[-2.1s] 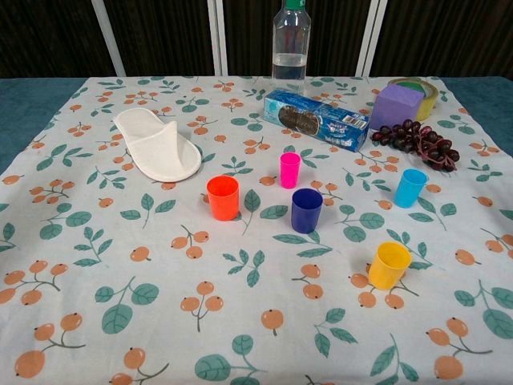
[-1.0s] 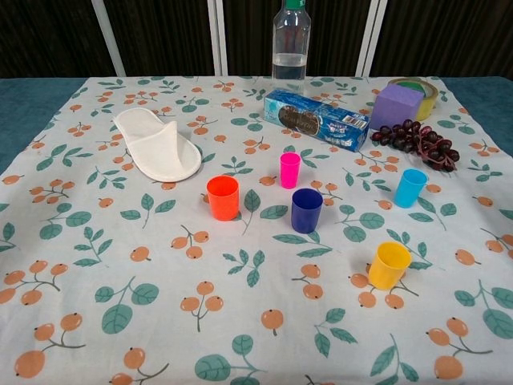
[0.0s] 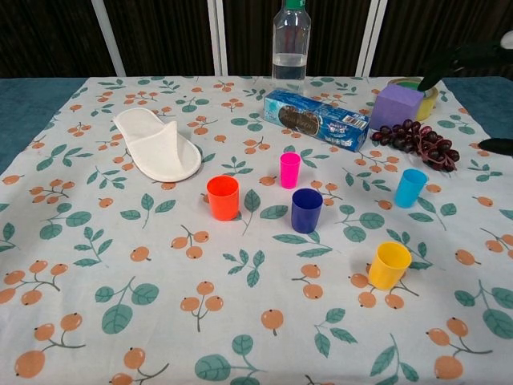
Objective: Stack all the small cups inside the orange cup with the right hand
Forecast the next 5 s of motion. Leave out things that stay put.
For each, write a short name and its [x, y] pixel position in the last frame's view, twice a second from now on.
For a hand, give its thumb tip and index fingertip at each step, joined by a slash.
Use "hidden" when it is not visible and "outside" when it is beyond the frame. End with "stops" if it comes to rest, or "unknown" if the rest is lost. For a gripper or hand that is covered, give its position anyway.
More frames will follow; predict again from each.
dark blue cup: [306, 211] [306, 211] [306, 211] [306, 211] [306, 211] [306, 211] [306, 211] [306, 211] [306, 211] [306, 211] [304, 200]
five-fingered robot hand: [479, 145]/[419, 89] [363, 173]/[330, 145] [329, 192]/[296, 161] [322, 203]/[287, 167] [320, 212]/[286, 175] [315, 217]/[285, 183] [311, 216]/[285, 189] [311, 216]/[290, 194] [311, 217]/[291, 197] [310, 217]/[292, 199] [307, 206]/[290, 188]

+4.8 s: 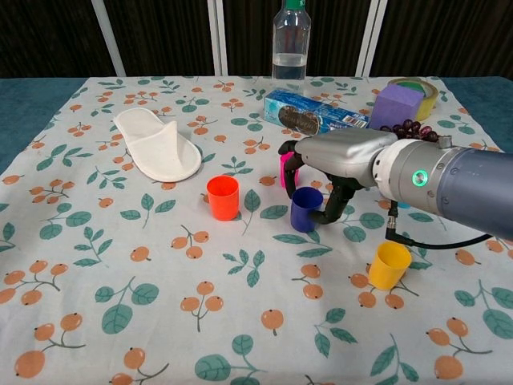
dark blue cup: [306, 209] [301, 187] [269, 170] [240, 164] [222, 167] [215, 170] [219, 173] [223, 193] [224, 197] stops
five-fingered robot hand: [309, 215]/[292, 197] [305, 192]/[286, 174] [273, 175]/[254, 157] [243, 168]/[225, 151] [225, 171]/[208, 153] [216, 175]/[201, 156] [220, 178]/[205, 159] [223, 188]/[192, 138] [257, 166]/[221, 107] [346, 162]/[296, 96] [416, 233]/[352, 152]

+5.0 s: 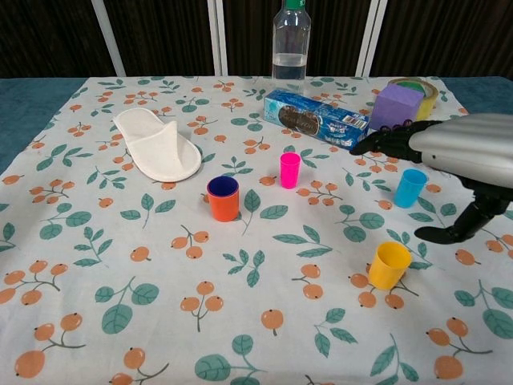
yellow cup: [390, 265] [390, 265] [390, 265] [390, 265] [390, 265] [390, 265] [390, 258] [363, 182] [292, 142] [243, 140] [218, 152]
five-fingered robot hand: [416, 233]/[352, 152] [427, 268]/[359, 181] [422, 281]/[365, 213] [411, 276]/[372, 231] [405, 275]/[377, 244] [402, 275]/[379, 248] [402, 268]/[380, 241] [375, 189]/[352, 164] [300, 145]/[282, 123] [246, 141]/[233, 120] [220, 154]/[209, 132]

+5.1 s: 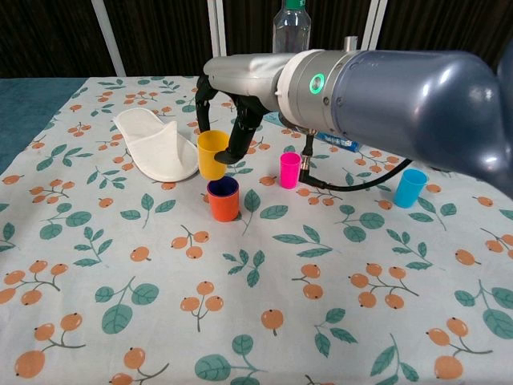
yellow cup: [213, 155] [212, 161] [219, 170] [225, 183] [223, 196] stops
five-fingered robot hand: [216, 157]/[205, 135] [214, 164]/[204, 142] [221, 174]/[211, 151] [229, 184]/[216, 154] [258, 172]/[230, 112] [350, 158]/[319, 100] [419, 188]/[382, 131] [417, 192]/[391, 151] [418, 194]/[402, 171] [414, 195]/[400, 176] [413, 194]/[402, 179]

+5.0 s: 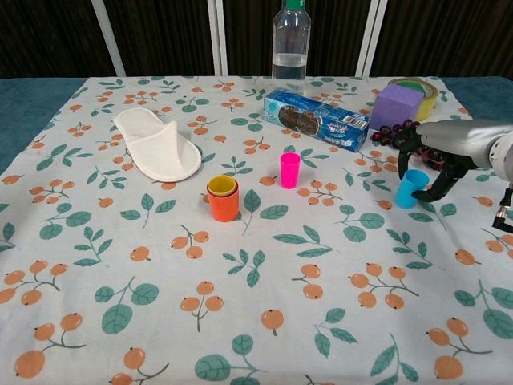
light blue cup: [411, 189] [412, 189] [394, 168] [309, 140] [255, 146] [229, 153] [220, 164] [223, 169] [227, 181] [223, 195] [223, 195]
five-fingered robot hand: [413, 194]/[402, 179] [414, 195]/[403, 180] [397, 173]/[386, 156] [311, 147]/[298, 127] [256, 154]/[244, 133] [229, 161]/[219, 140] [220, 172]/[211, 150] [223, 177]/[214, 156] [232, 183]/[218, 154] [259, 164]/[234, 104] [311, 168]/[286, 123]

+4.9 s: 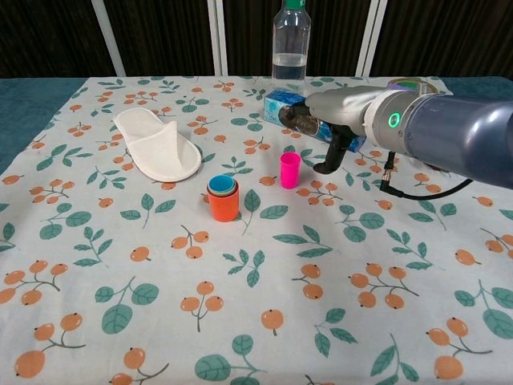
pink cup: [289, 170] [289, 170] [289, 170] [289, 170] [289, 170] [285, 165] [267, 159] [240, 158] [228, 163] [222, 166] [224, 172]
five-fingered robot hand: [314, 168]/[287, 117] [297, 170]/[283, 148] [289, 169]/[279, 151] [286, 170]/[279, 154] [287, 171]/[281, 158] [282, 167]/[276, 154] [265, 161]/[257, 146] [239, 161]/[228, 144] [226, 166]/[217, 150] [219, 168]/[211, 152] [221, 174]/[213, 158]

